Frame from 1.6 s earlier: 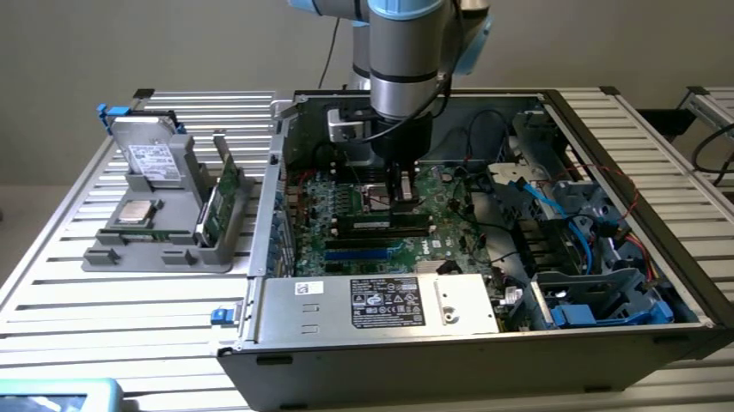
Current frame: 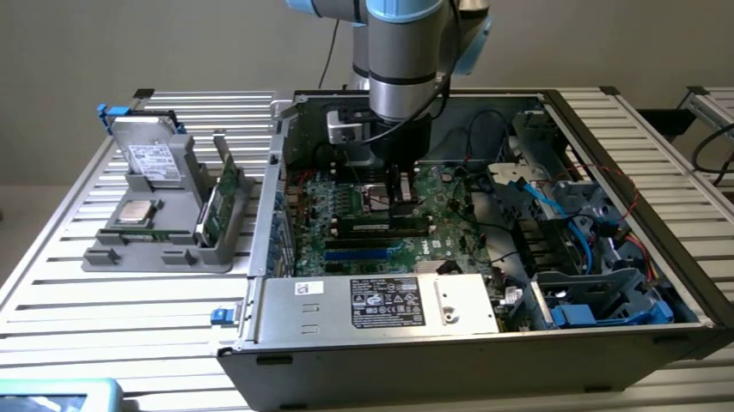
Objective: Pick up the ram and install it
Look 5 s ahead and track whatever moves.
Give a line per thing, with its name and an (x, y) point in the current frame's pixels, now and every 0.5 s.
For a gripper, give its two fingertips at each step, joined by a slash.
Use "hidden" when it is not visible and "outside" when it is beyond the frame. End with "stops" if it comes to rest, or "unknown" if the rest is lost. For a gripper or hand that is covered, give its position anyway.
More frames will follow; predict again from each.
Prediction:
gripper: (395, 220)/(396, 225) (395, 219)/(397, 224) (395, 218)/(397, 224) (395, 218)/(397, 224) (398, 212)/(401, 221) (406, 206)/(409, 215) (409, 204)/(412, 213) stops

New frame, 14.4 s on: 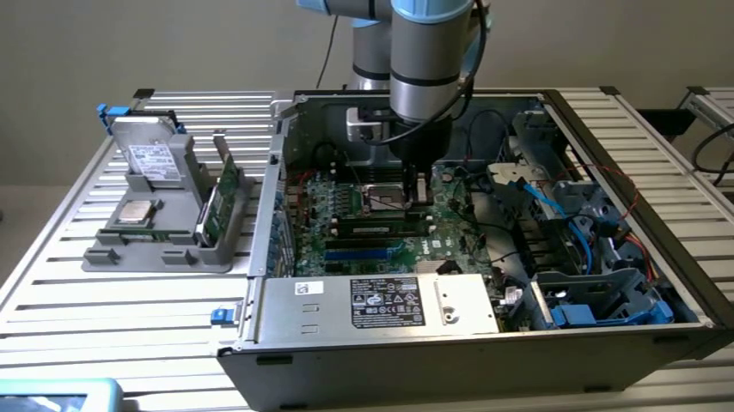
gripper: (411, 220)/(411, 220) (411, 221)/(411, 221) (411, 219)/(411, 219) (403, 215)/(403, 215) (390, 216)/(390, 216) (378, 217)/(378, 218) (373, 218)/(373, 219) stops

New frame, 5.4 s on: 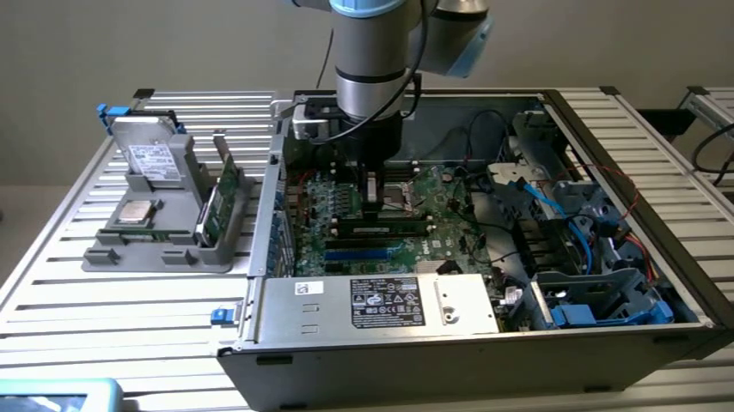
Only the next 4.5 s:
gripper: (370, 219)/(370, 220) (369, 219)/(369, 220) (369, 220)/(369, 220) (369, 221)/(369, 221) (369, 222)/(369, 222) (369, 223)/(369, 223) (369, 223)/(369, 224) (370, 217)/(370, 217) (376, 212)/(376, 213) (384, 210)/(384, 211)

